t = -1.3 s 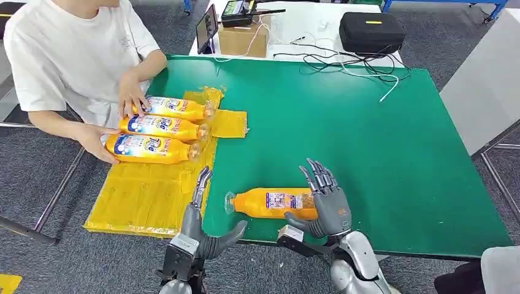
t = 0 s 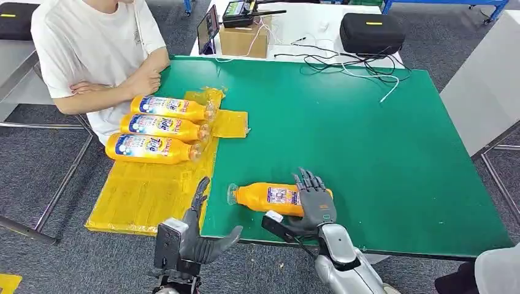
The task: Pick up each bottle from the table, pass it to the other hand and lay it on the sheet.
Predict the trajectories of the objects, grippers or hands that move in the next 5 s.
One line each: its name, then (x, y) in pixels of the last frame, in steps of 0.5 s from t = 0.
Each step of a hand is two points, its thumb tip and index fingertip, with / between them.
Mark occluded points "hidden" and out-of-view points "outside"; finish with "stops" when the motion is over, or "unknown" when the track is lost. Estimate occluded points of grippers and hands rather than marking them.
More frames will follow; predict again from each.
orange Tide detergent bottle: (283, 199) (284, 189) (285, 179) (279, 180) (254, 197) (235, 204) (224, 201) (209, 193) (189, 186) (168, 201) (166, 196)
left robot hand: (241, 227)/(207, 178) (244, 226)/(212, 176) (247, 225)/(216, 174) (244, 223)/(215, 176) (244, 224)/(212, 182) (243, 222)/(209, 185) (238, 217)/(204, 185) (226, 207)/(190, 179) (208, 197)/(175, 173) (182, 208)/(179, 179) (182, 202)/(179, 170)
right robot hand: (288, 218)/(295, 174) (293, 211)/(297, 171) (297, 204)/(300, 169) (291, 207)/(293, 173) (267, 225)/(268, 189) (247, 236)/(249, 193) (236, 237)/(239, 186) (247, 236)/(244, 184) (270, 231)/(259, 183) (284, 227)/(275, 179) (293, 228)/(286, 180)
left hand of seated person: (89, 83)/(71, 87) (91, 89)/(73, 93) (93, 96)/(76, 100) (92, 99)/(75, 103) (89, 97)/(72, 102) (88, 94)/(71, 98) (88, 91)/(71, 96) outside outside (128, 99)/(123, 120) (129, 100)/(123, 121)
right hand of seated person: (158, 74)/(159, 80) (156, 78)/(158, 85) (155, 81)/(157, 89) (152, 82)/(155, 90) (151, 80)/(154, 87) (152, 78)/(154, 85) (153, 77)/(156, 84) (161, 66)/(165, 67) (175, 50)/(182, 43) (195, 45)/(200, 36) (198, 47)/(203, 38)
bystander's hand: outside outside outside outside outside outside outside outside (506, 224)/(487, 213) (460, 205)/(422, 209) (488, 175)/(456, 178)

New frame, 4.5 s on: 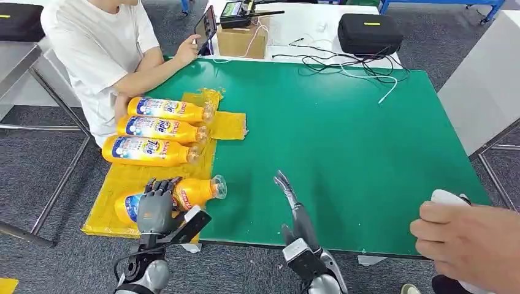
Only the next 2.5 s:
orange Tide detergent bottle: (168, 201) (166, 196) (165, 190) (163, 185) stops
left robot hand: (182, 208)/(179, 179) (182, 202)/(179, 170) (182, 197)/(178, 162) (184, 197)/(175, 158) (193, 198)/(167, 164) (203, 199)/(159, 171)
right robot hand: (284, 227)/(275, 179) (293, 228)/(286, 180) (294, 234)/(293, 183) (270, 246)/(287, 189) (270, 233)/(292, 179) (270, 220)/(296, 168)
bystander's hand: (460, 205)/(422, 209) (488, 175)/(456, 178) (510, 151)/(483, 153) outside outside outside

